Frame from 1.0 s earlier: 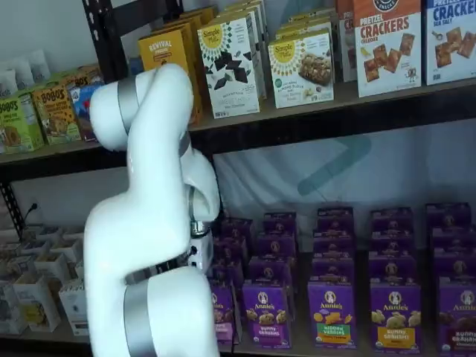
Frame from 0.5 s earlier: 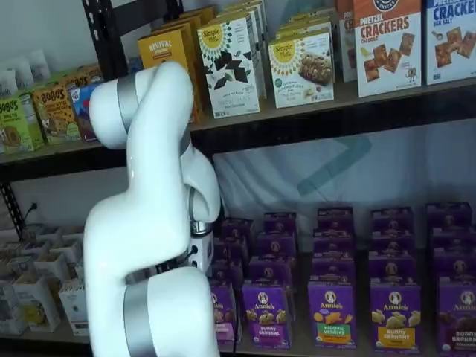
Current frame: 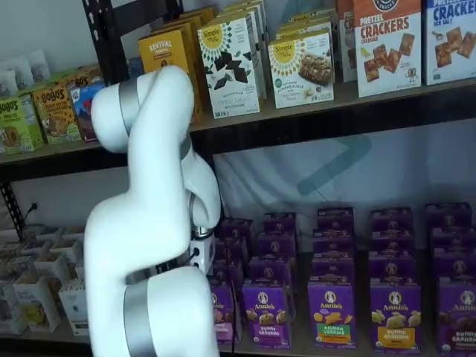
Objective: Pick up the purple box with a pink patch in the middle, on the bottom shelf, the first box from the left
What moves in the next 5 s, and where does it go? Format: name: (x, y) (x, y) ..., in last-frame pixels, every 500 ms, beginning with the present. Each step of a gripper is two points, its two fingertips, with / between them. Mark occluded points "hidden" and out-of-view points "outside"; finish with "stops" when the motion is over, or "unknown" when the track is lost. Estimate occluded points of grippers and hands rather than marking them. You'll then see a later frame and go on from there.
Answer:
gripper: (200, 296)/(209, 274) (203, 297)/(212, 275) (207, 297)/(215, 275) (211, 295)/(219, 273) (214, 294)/(222, 273) (216, 296)/(224, 274) (217, 298)/(225, 276) (217, 301)/(224, 280) (216, 304)/(224, 283) (217, 304)/(223, 288) (217, 304)/(223, 286)

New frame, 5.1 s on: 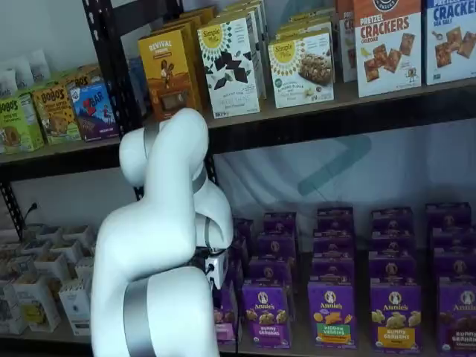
purple box with pink patch: (215, 312) (215, 312) (215, 312) (215, 312) (215, 312) (214, 313) (214, 313) (214, 315) (212, 326) (208, 329) (205, 331)
gripper: (217, 303)/(223, 286) (217, 303)/(223, 286) (217, 303)/(223, 286) (216, 305)/(222, 289) (216, 304)/(220, 292) (218, 303)/(221, 294) (217, 303)/(220, 295) (216, 303)/(219, 294) (214, 312)/(217, 303) (209, 314)/(213, 305) (207, 312)/(210, 302)

